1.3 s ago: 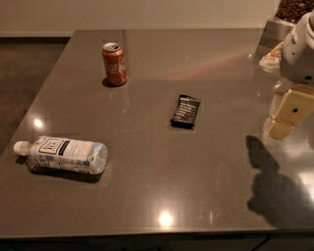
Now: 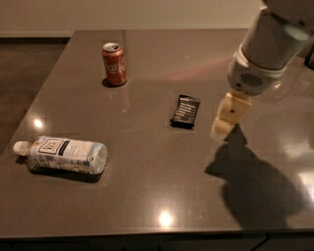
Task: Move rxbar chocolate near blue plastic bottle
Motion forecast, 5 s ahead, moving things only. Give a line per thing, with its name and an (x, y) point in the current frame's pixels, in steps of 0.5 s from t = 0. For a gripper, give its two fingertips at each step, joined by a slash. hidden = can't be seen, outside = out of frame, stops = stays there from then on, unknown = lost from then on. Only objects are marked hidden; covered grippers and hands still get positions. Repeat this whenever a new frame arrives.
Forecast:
black chocolate RXBAR: (186, 111) (186, 111) (186, 111) (186, 111) (186, 111) (184, 112) (182, 113) (178, 113) (175, 111) (174, 110) (165, 108)
robot gripper: (216, 137)/(235, 100) (193, 133)/(223, 99) (170, 128)/(210, 99) (156, 125)/(200, 100) (158, 123)/(197, 107) (164, 119)/(193, 107) (169, 116)/(190, 106) (170, 111)/(183, 104) (168, 106)/(177, 101) (167, 106)/(176, 100) (157, 104)/(165, 99)

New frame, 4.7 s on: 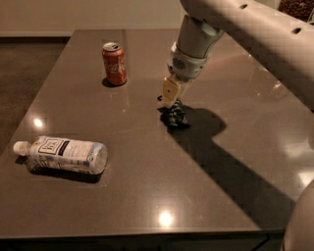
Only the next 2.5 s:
black chocolate RXBAR: (174, 110) (159, 111) (140, 118) (122, 131) (118, 133) (117, 133)
robot gripper: (167, 106)/(176, 100) (151, 107)/(159, 101) (132, 114)/(139, 107) (113, 127)/(120, 120) (109, 130)/(116, 122) (109, 129)/(116, 122)

